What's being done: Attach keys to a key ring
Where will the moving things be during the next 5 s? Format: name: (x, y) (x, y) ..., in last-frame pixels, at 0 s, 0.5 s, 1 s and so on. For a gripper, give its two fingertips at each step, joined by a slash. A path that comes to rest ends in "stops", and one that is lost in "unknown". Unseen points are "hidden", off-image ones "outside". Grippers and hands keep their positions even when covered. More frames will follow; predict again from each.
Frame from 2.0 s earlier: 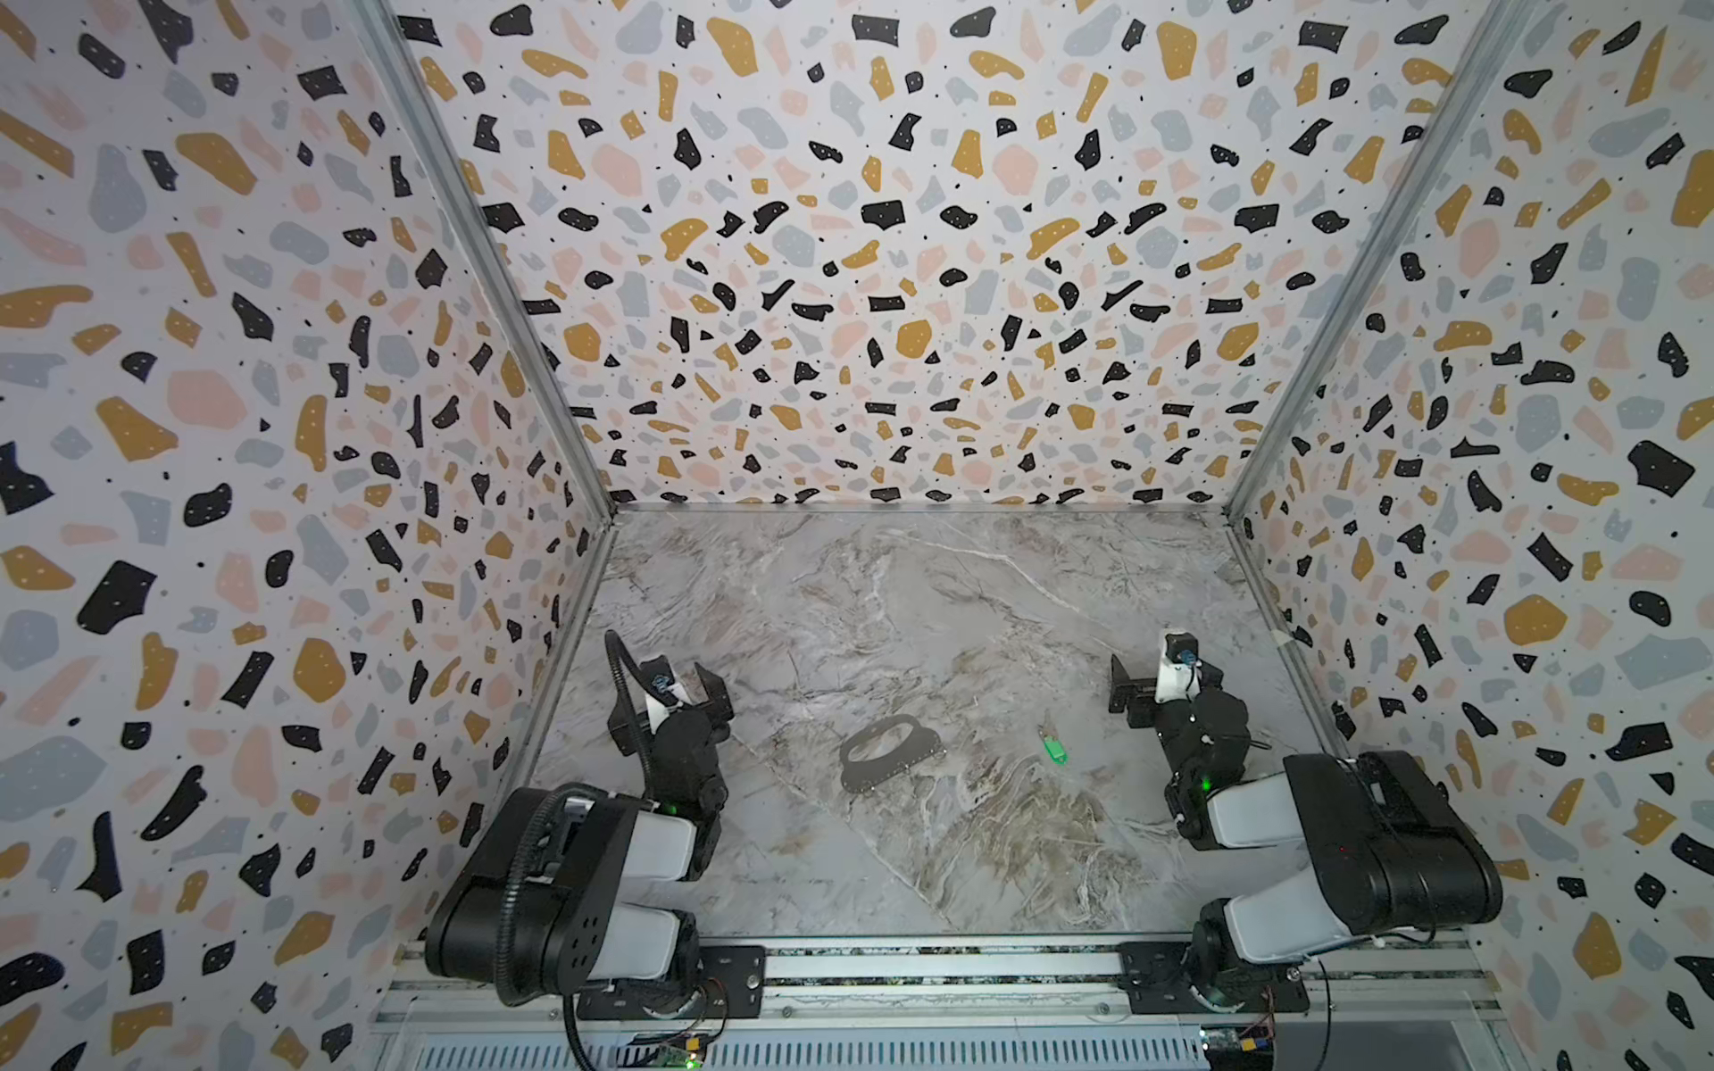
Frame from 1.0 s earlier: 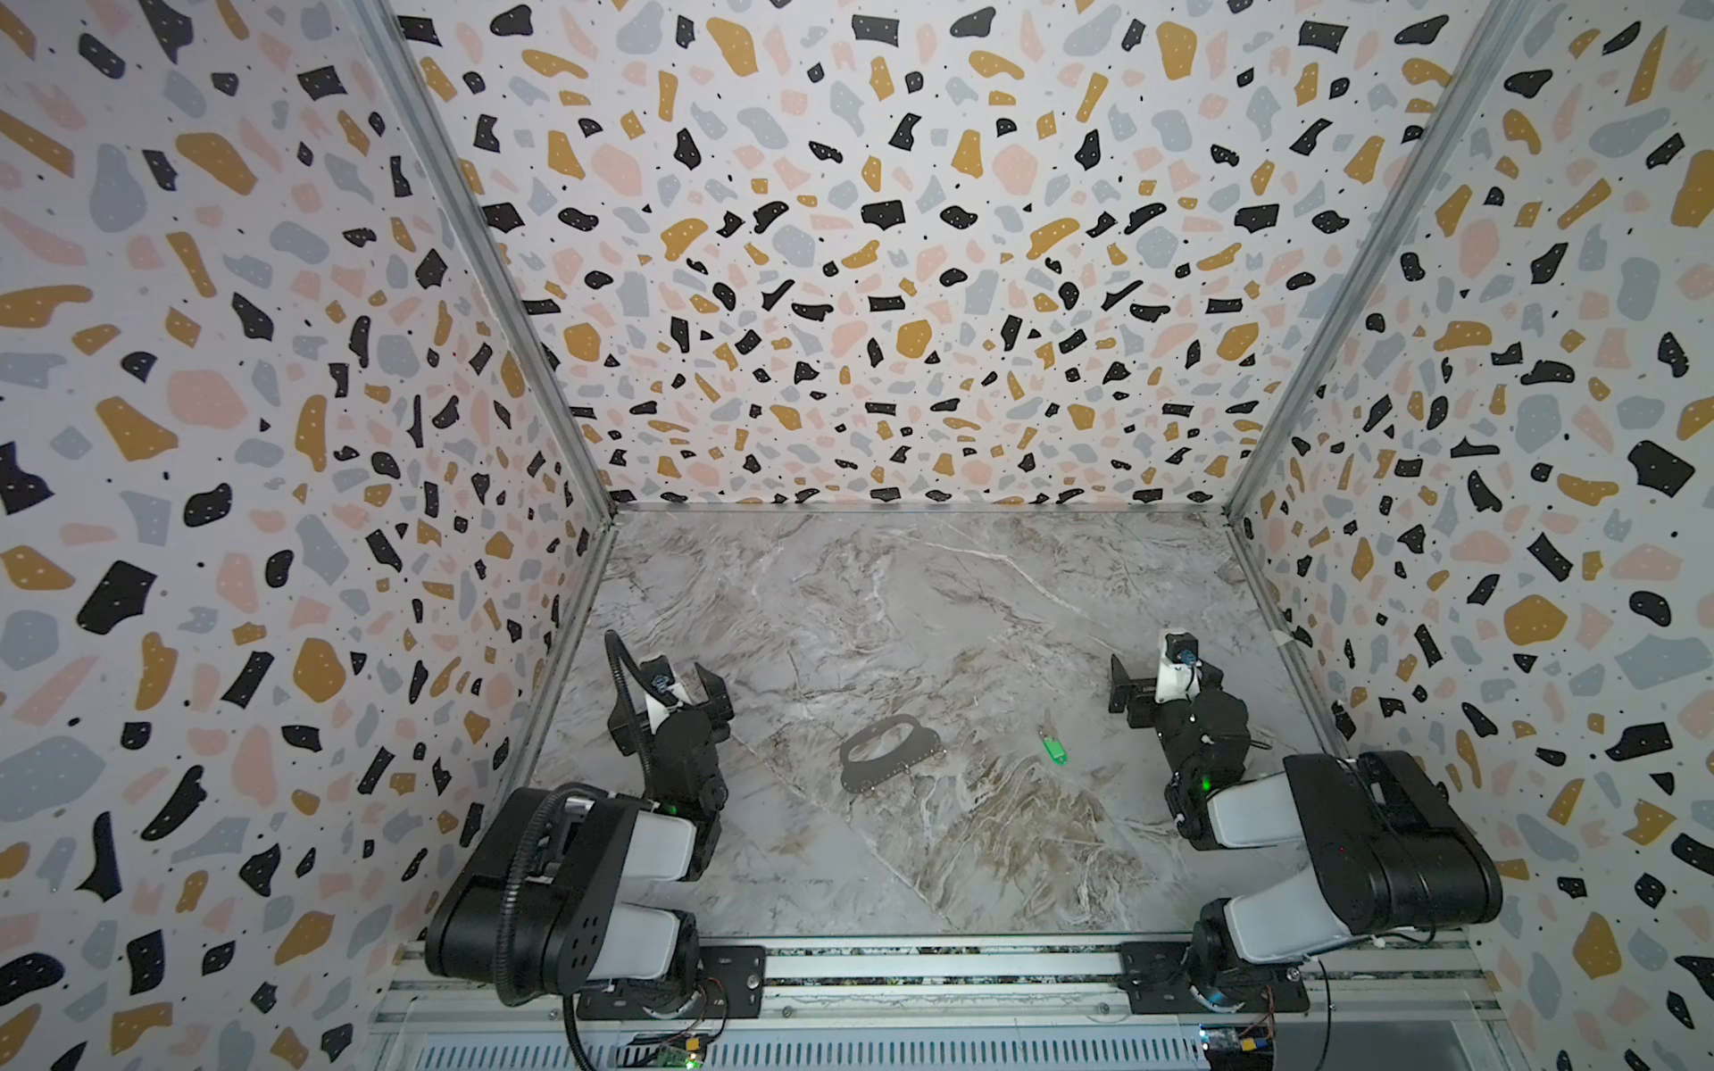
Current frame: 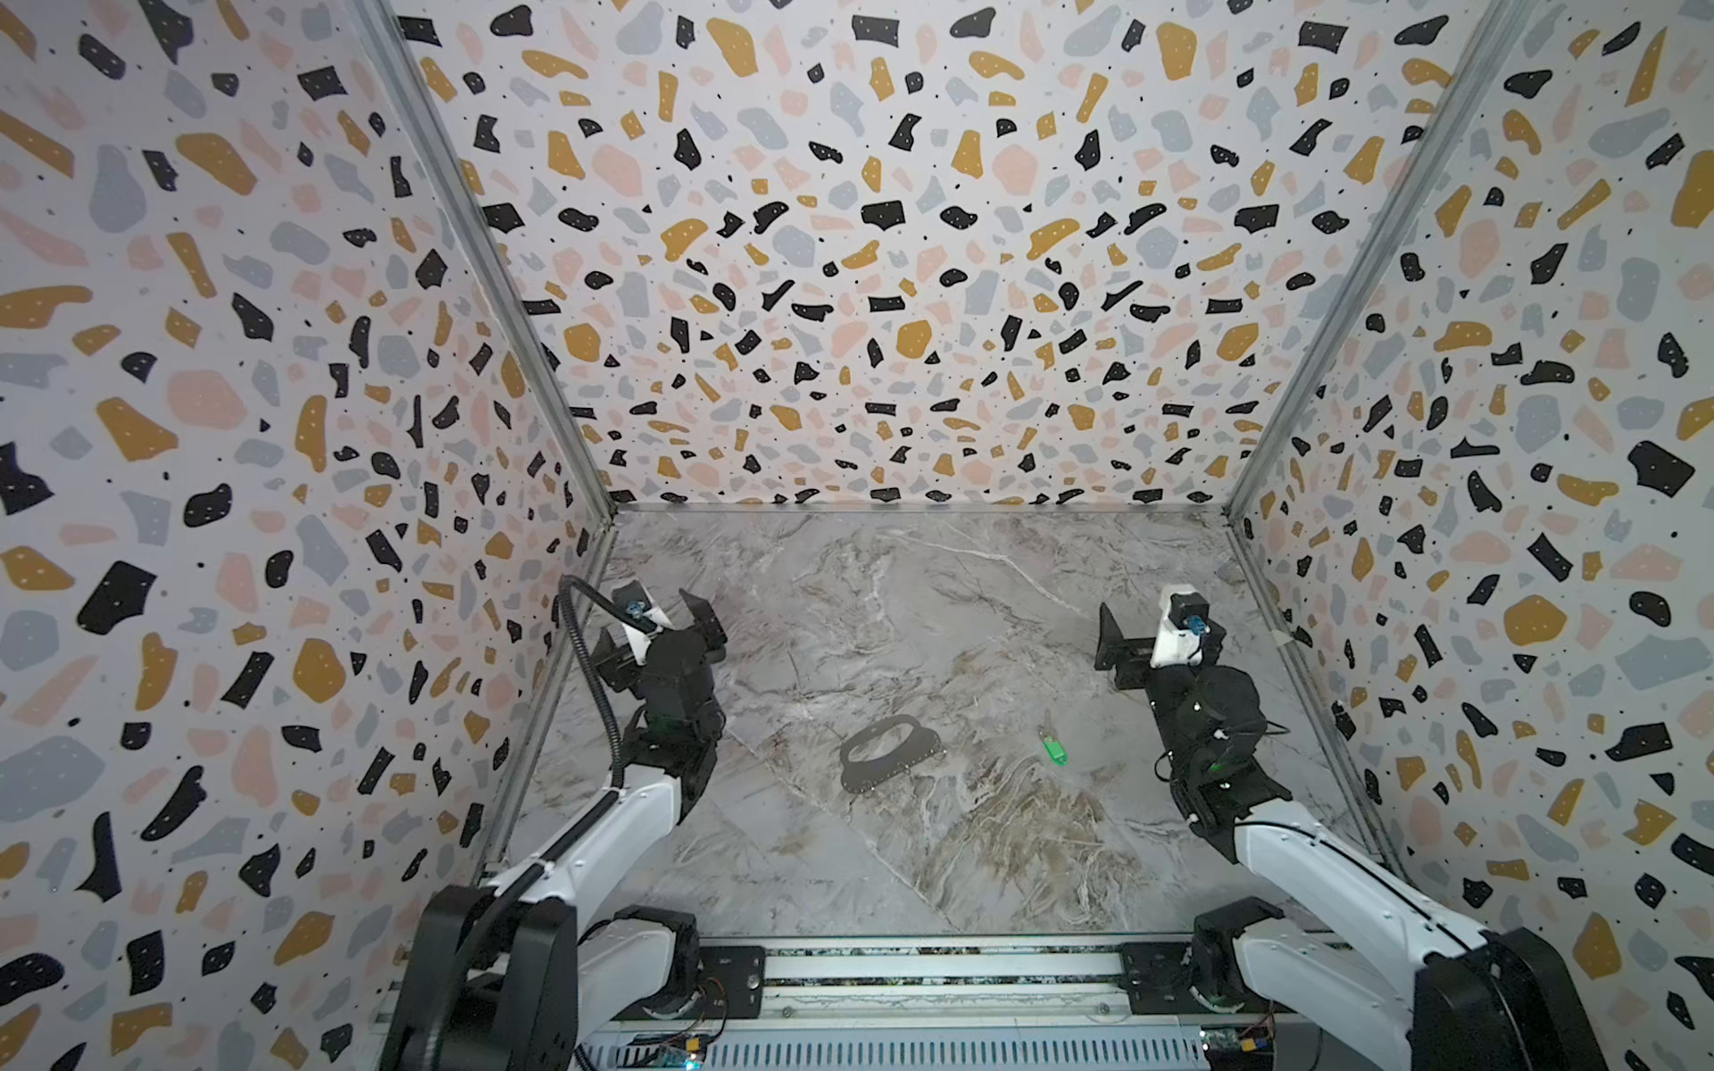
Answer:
grey metal plate with key rings: (889, 752) (889, 752) (889, 752) (889, 752) (889, 752) (889, 752) (889, 752) (889, 752) (890, 747) (891, 741) (919, 771)
left gripper: (605, 621)/(683, 589) (699, 639)/(765, 623) (746, 664)/(799, 653) (761, 672)/(812, 663) (765, 672)/(816, 664) (766, 672)/(817, 664) (766, 672)/(817, 664) (766, 672)/(817, 664) (777, 663)/(831, 662) (788, 654)/(846, 660) (824, 657)/(874, 674)
right gripper: (1101, 605)/(1197, 605) (1018, 672)/(1088, 654) (950, 748)/(995, 722) (912, 774)/(947, 747) (897, 772)/(925, 752) (895, 773)/(915, 757) (896, 772)/(908, 762) (897, 771)/(905, 763) (900, 754)/(907, 747) (904, 738)/(910, 732) (924, 741)/(926, 735)

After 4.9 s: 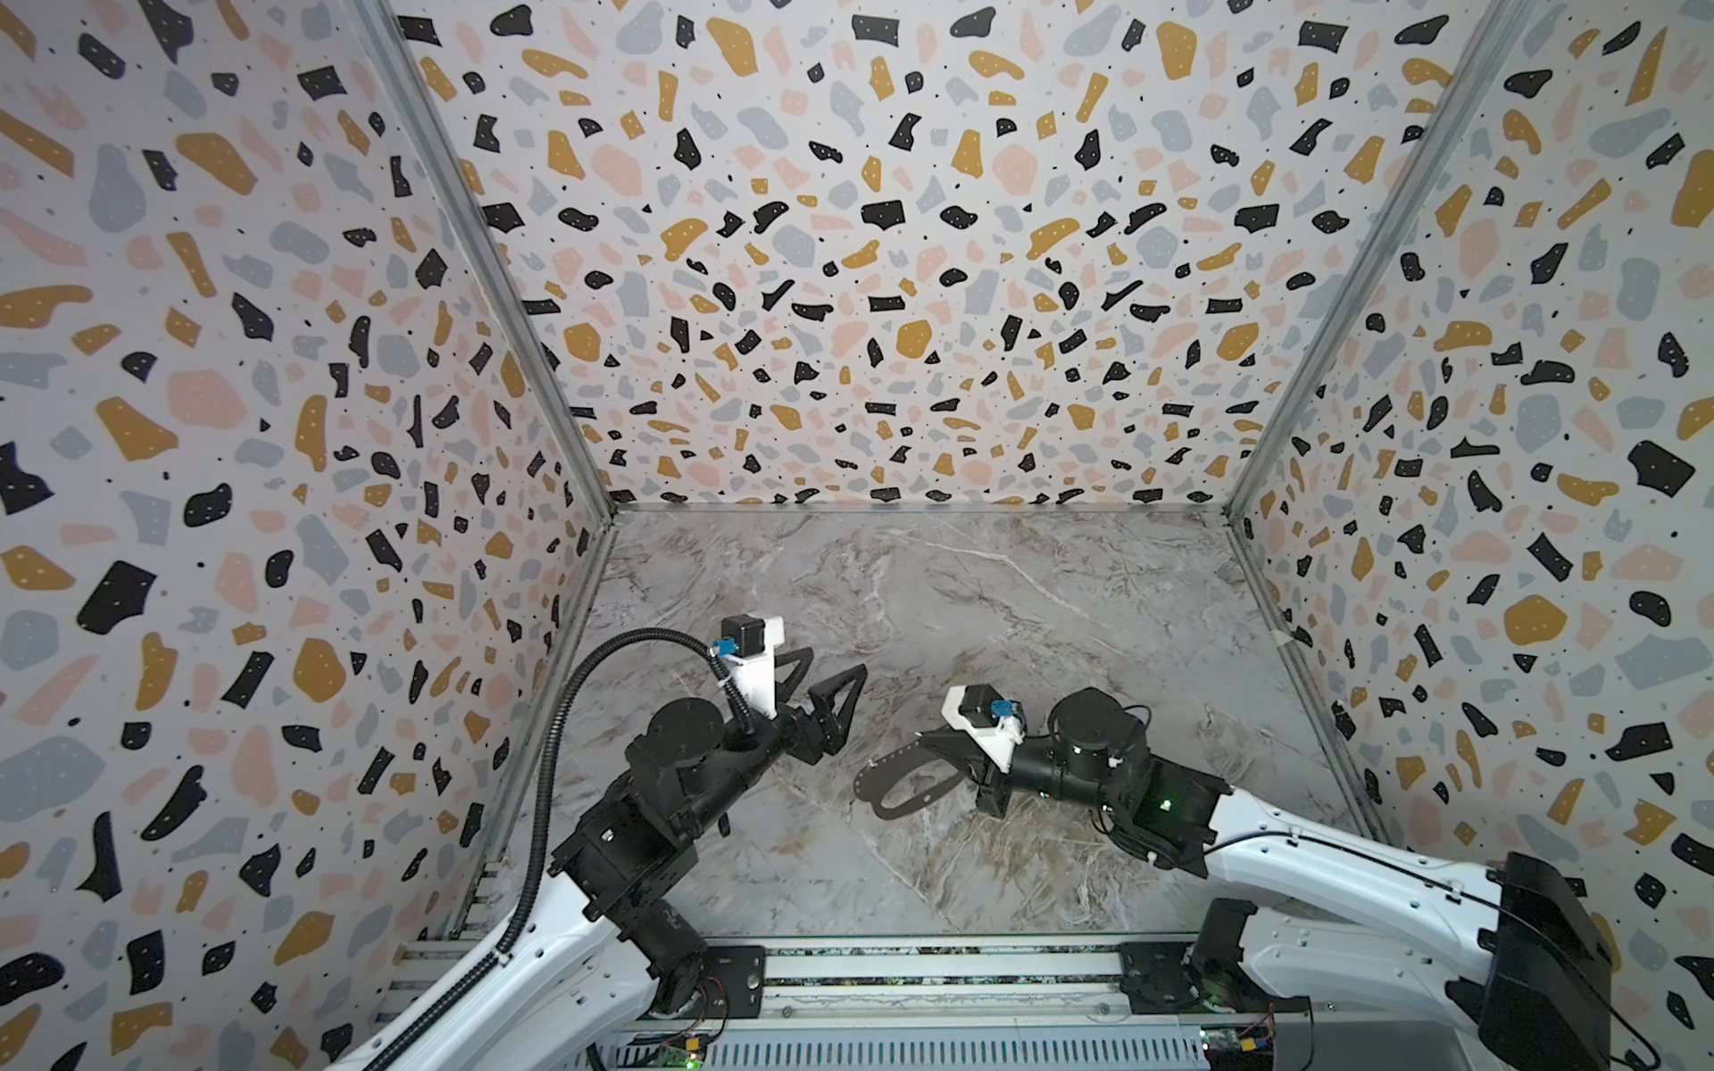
grey metal plate with key rings: (913, 774) (940, 760) (956, 755) (951, 763) (948, 766) (948, 766) (948, 766) (947, 759) (945, 754) (942, 763) (940, 770)
left gripper: (811, 651)/(865, 667) (875, 681)/(910, 705) (927, 707)/(948, 739) (943, 723)/(953, 750) (945, 731)/(953, 752) (949, 736)/(953, 751) (953, 741)/(953, 750) (949, 731)/(952, 739) (945, 723)/(950, 731) (945, 738)/(949, 746) (945, 748)/(948, 756)
right gripper: (919, 742)/(921, 736) (944, 737)/(945, 731) (961, 736)/(961, 731) (959, 750)/(959, 744) (956, 752)/(956, 747) (956, 751)/(956, 746) (956, 750)/(956, 745) (968, 746)/(971, 722) (977, 746)/(982, 705) (961, 765)/(966, 736) (951, 774)/(954, 755)

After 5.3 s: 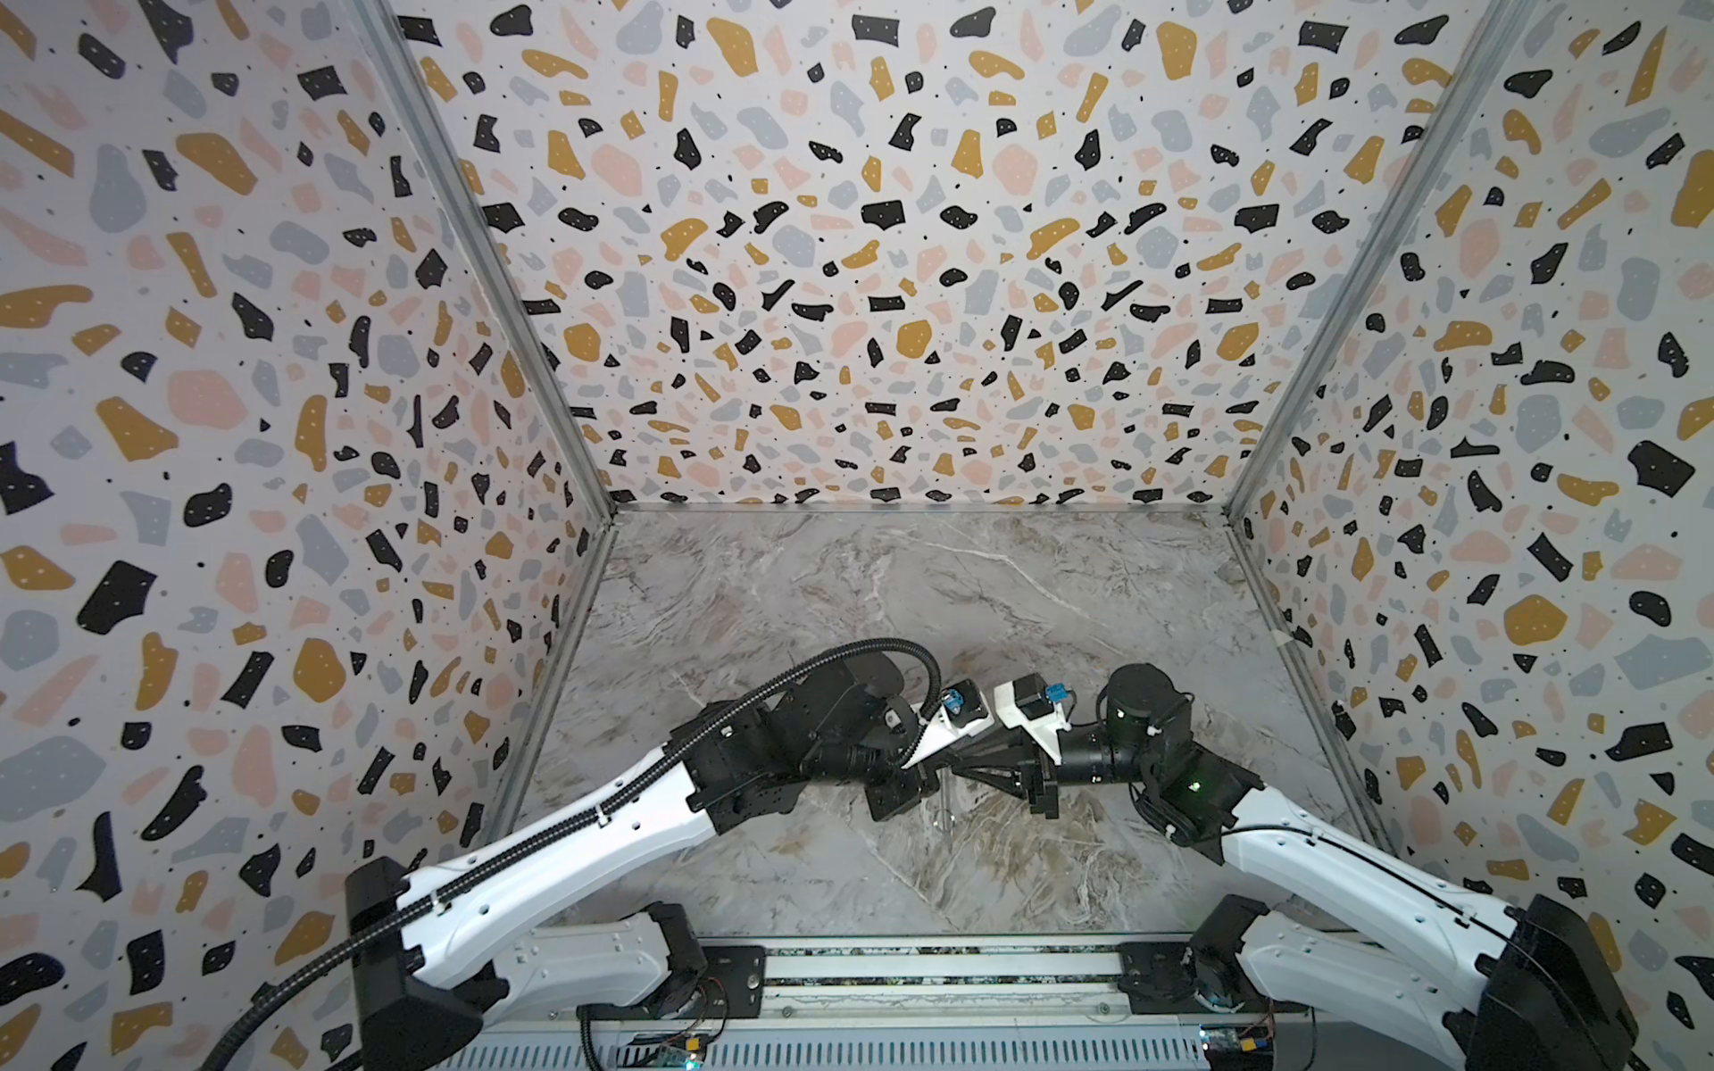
left gripper: (945, 750)/(948, 758) (939, 742)/(944, 753) (919, 719)/(931, 741) (941, 737)/(951, 765) (952, 744)/(965, 776) (955, 750)/(966, 771) (959, 755)/(964, 763) (949, 730)/(952, 738) (935, 719)/(940, 727) (932, 730)/(937, 738) (913, 759)/(918, 767)
right gripper: (951, 771)/(951, 755) (951, 758)/(951, 751) (966, 741)/(966, 735) (968, 751)/(968, 744) (966, 761)/(966, 756) (963, 766)/(963, 760) (961, 766)/(961, 760) (970, 770)/(965, 736) stops

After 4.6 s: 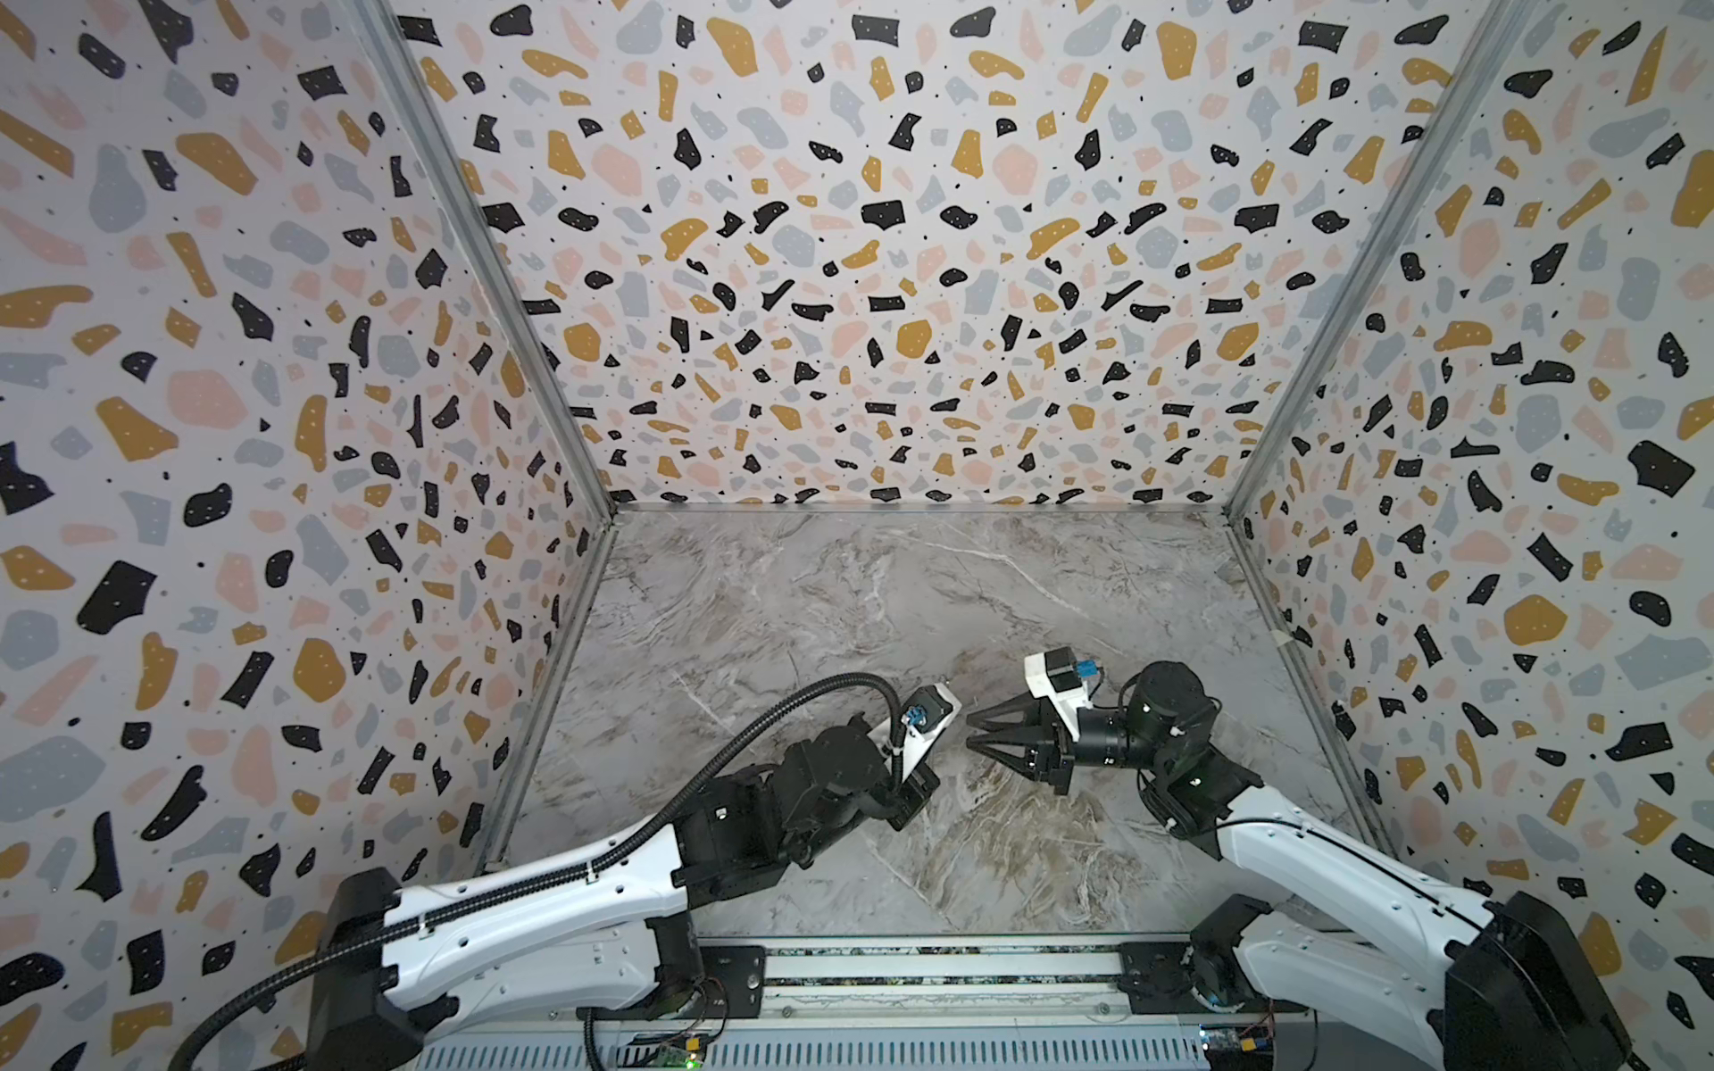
grey metal plate with key rings: (935, 758) (916, 793) (924, 795) (933, 787) (941, 778) (943, 768) (944, 767) (950, 763) (970, 750) stops
left gripper: (932, 734)/(937, 742) (908, 766)/(913, 774) (919, 763)/(924, 771) (934, 758)/(938, 766) (946, 753)/(949, 761) (948, 747)/(951, 755) (948, 746)/(951, 754) (944, 742)/(949, 753) (917, 728)/(931, 754) (931, 727)/(945, 752) (950, 728)/(961, 755)
right gripper: (967, 742)/(969, 715) (964, 752)/(964, 726) (937, 779)/(937, 755) (945, 775)/(944, 747) (952, 768)/(950, 739) (956, 760)/(956, 731) (955, 759)/(955, 741) (957, 754)/(957, 746) (975, 736)/(975, 730) stops

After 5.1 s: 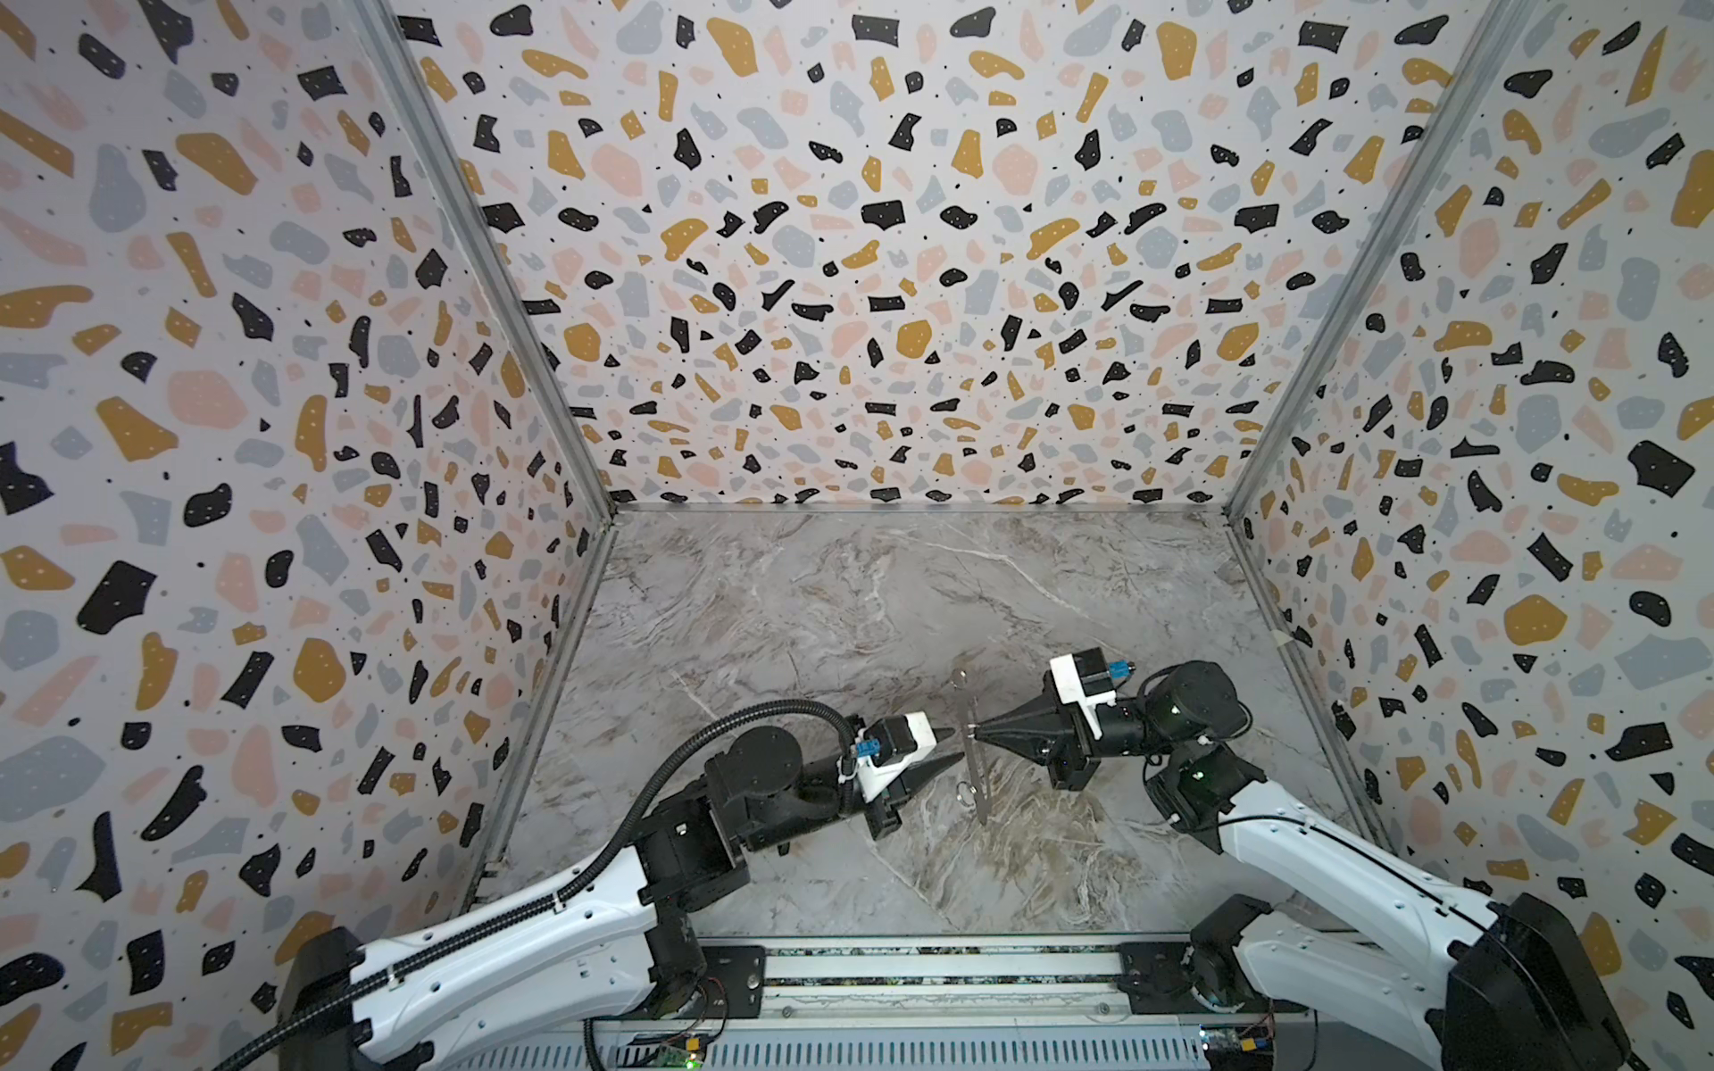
grey metal plate with key rings: (969, 744) (956, 756) (944, 767) (942, 768) (945, 762) (950, 756) (951, 753) (942, 742) (933, 728) (925, 719) (920, 715)
left gripper: (953, 728)/(964, 755) (952, 734)/(960, 753) (949, 738)/(957, 754) (941, 739)/(951, 759) (929, 739)/(942, 765) (935, 748)/(946, 776) (939, 745)/(950, 768) (927, 732)/(936, 746) (916, 719)/(923, 730) (907, 711)/(912, 722) (905, 710)/(910, 720)
right gripper: (972, 734)/(972, 728) (966, 737)/(966, 732) (959, 752)/(959, 746) (956, 756)/(956, 750) (956, 749)/(956, 741) (954, 743)/(954, 737) (958, 740)/(958, 734) (948, 726)/(948, 719) (936, 711)/(936, 704) (926, 702)/(926, 697) (918, 699)/(918, 694)

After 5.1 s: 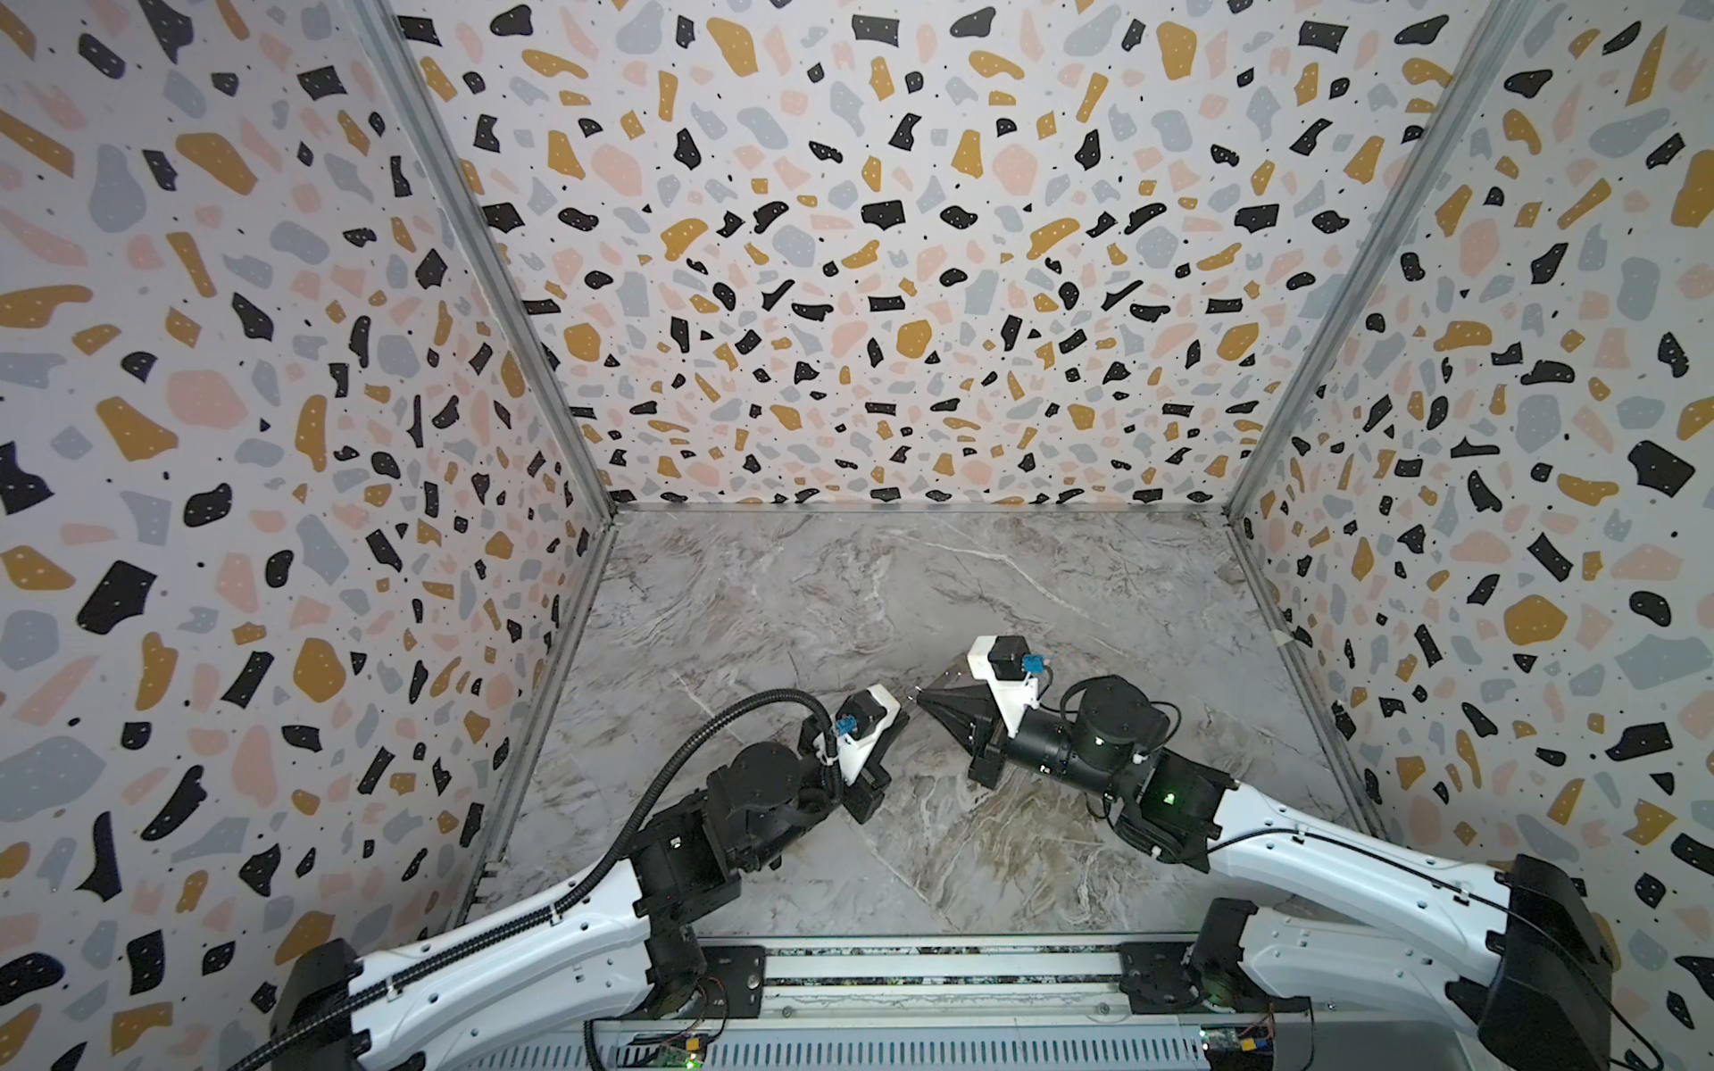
grey metal plate with key rings: (919, 715) (935, 715) (940, 727) (945, 740) (945, 747) (937, 743) (930, 742) (927, 743) (927, 746) (931, 752) (941, 757)
left gripper: (905, 710)/(910, 720) (910, 715)/(927, 739) (915, 714)/(930, 739) (919, 713)/(933, 739) (924, 712)/(935, 739) (924, 716)/(934, 734) (923, 719)/(930, 730) (921, 721)/(926, 728) (921, 725)/(924, 731) (927, 730)/(930, 738) (942, 733)/(945, 741)
right gripper: (916, 699)/(916, 693) (937, 688)/(940, 683) (939, 699)/(941, 693) (941, 711)/(942, 703) (940, 720)/(940, 715) (935, 723)/(935, 718) (930, 723)/(930, 718) (926, 724)/(926, 718) (927, 734)/(926, 716) (939, 746)/(937, 714) (958, 745)/(955, 710)

